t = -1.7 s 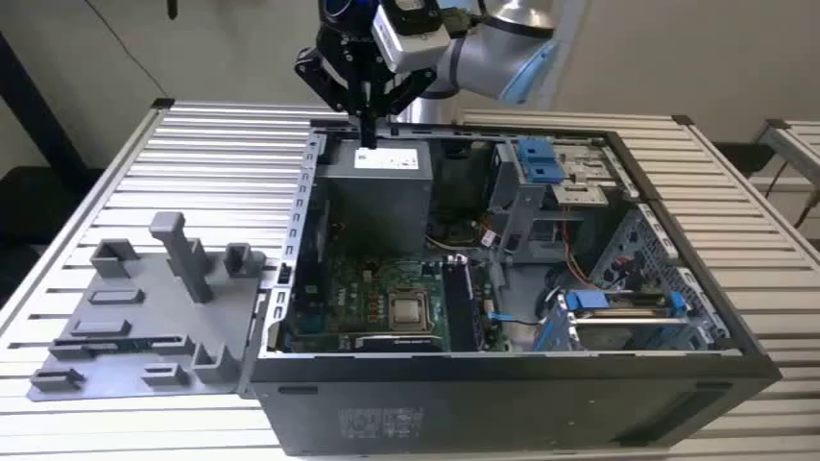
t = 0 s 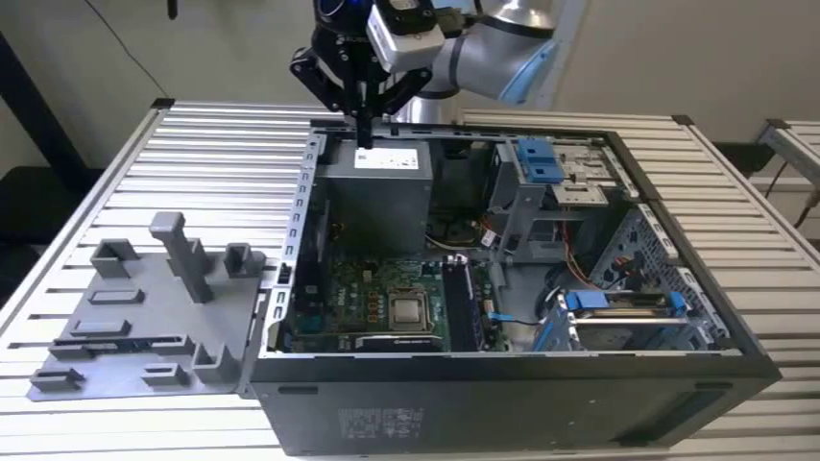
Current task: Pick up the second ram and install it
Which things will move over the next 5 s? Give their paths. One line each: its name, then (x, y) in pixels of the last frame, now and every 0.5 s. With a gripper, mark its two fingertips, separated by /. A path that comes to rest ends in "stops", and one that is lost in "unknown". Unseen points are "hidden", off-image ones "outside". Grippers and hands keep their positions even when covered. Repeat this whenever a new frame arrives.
gripper: (362, 126)/(361, 126) (353, 126)/(352, 126) (342, 127)/(341, 127) (328, 128)/(328, 128) (316, 129)/(315, 129) (304, 129)/(303, 129) (293, 130)/(292, 130) (281, 131)/(280, 131) (270, 132)/(269, 132) (258, 132)/(258, 132) (245, 133)/(245, 133)

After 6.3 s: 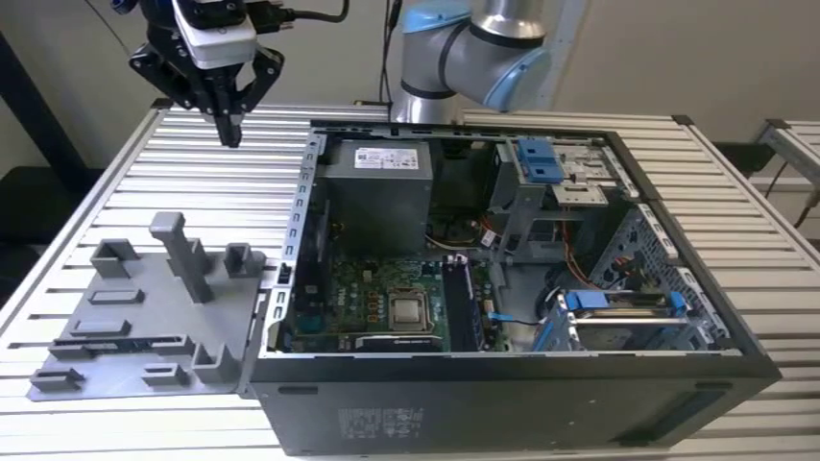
gripper: (218, 135)/(218, 135) (208, 136)/(208, 136) (193, 137)/(192, 137) (176, 138)/(175, 138) (158, 139)/(157, 139) (139, 141)/(139, 141) (121, 142)/(120, 142) (104, 143)/(103, 143) (88, 144)/(87, 144) (75, 145)/(74, 145) (64, 146)/(63, 146)

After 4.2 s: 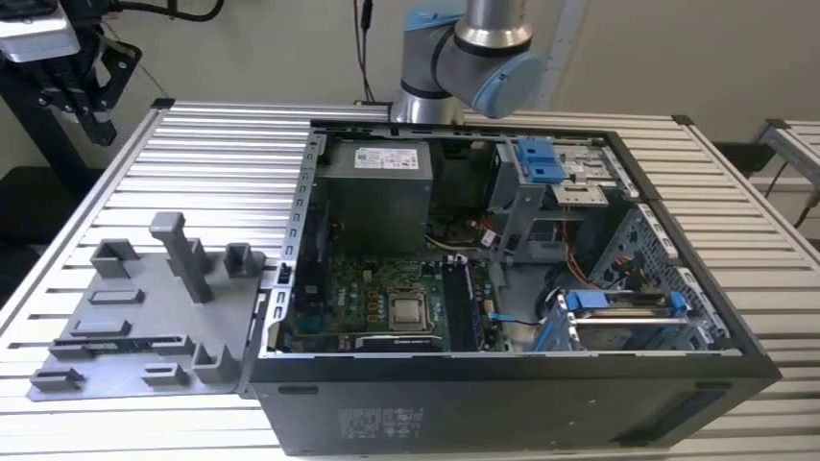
gripper: (82, 144)/(82, 144) (70, 145)/(69, 145) (61, 146)/(60, 146) (60, 146)/(59, 146) (57, 152)/(56, 152) (56, 156)/(55, 156) (53, 162)/(53, 162) (48, 173)/(48, 173) (43, 184)/(42, 184) (37, 198)/(36, 198) (31, 210)/(30, 211)

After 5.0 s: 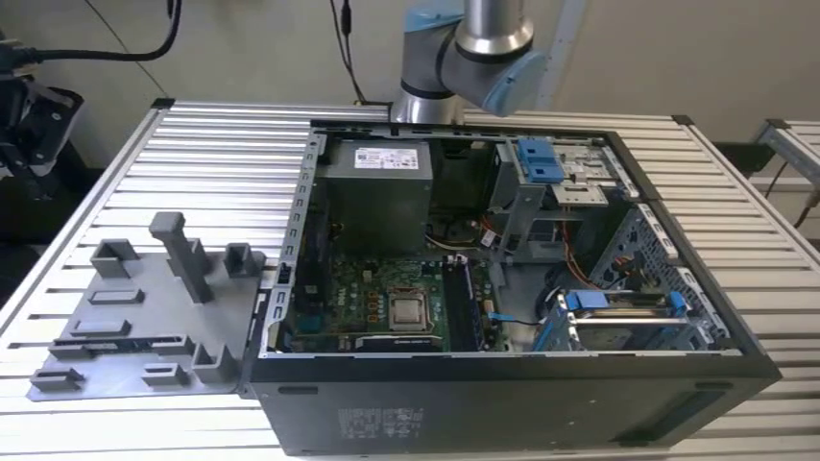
gripper: (31, 210)/(30, 211) (25, 222)/(24, 222) (20, 232)/(19, 232) stops

